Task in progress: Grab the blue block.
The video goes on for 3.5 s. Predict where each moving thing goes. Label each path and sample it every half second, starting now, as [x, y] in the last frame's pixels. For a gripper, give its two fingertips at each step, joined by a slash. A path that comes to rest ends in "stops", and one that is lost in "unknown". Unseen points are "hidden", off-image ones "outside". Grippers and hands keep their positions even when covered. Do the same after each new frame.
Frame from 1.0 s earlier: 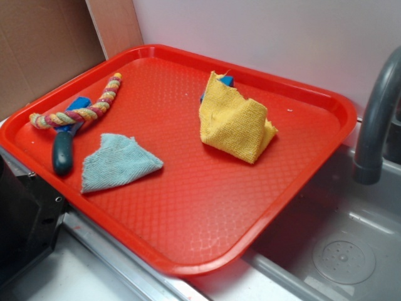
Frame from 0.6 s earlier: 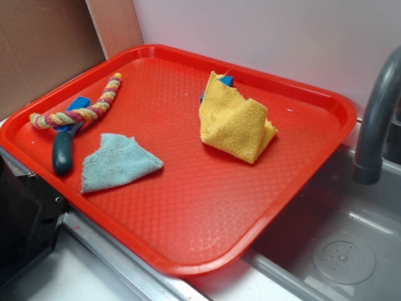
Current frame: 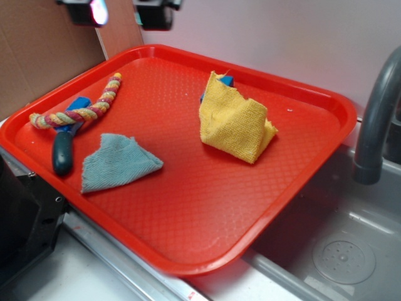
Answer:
blue block: [217, 92] [217, 92] [217, 92] [201, 87] [185, 83] [169, 73] [156, 44] [143, 15]
yellow cloth: [235, 122] [235, 122] [235, 122] [232, 124] [229, 126] [227, 127] stops
robot's right gripper: [101, 26]/[154, 27] [116, 29]/[168, 28] [167, 69]/[213, 67] [189, 80]/[232, 77] [195, 96]/[231, 96] [148, 65]/[181, 62] [115, 21]/[152, 18] [129, 7]/[168, 9]

